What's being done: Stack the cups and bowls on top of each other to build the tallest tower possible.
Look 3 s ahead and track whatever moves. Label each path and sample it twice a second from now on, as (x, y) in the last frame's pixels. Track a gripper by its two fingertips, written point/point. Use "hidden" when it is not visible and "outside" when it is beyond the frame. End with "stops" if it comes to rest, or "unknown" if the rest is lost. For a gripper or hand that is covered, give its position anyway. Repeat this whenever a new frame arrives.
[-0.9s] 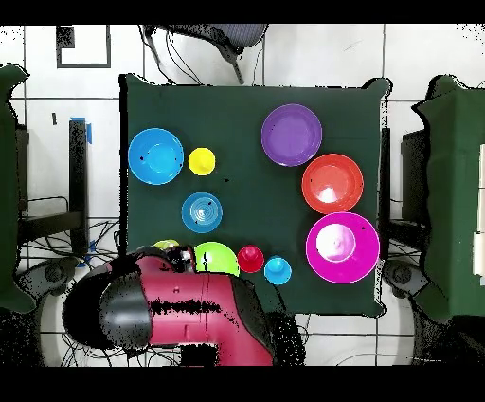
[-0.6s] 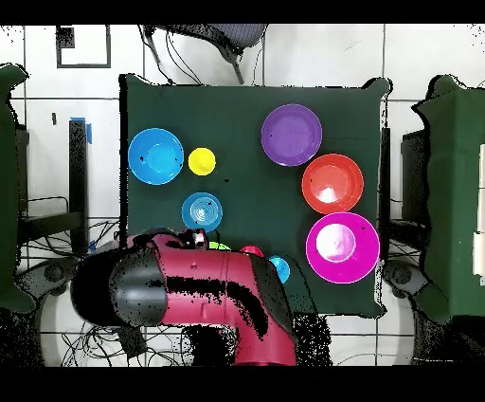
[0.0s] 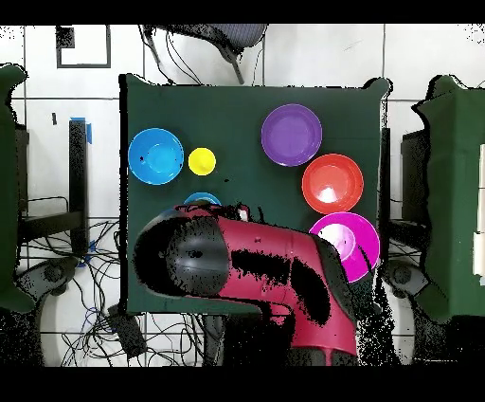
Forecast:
gripper: (213, 211)/(234, 212) (231, 209)/(251, 210) (242, 198)/(262, 200) (251, 206)/(270, 207) (266, 228)/(283, 228) (275, 231)/(292, 230) (282, 224)/(299, 222)

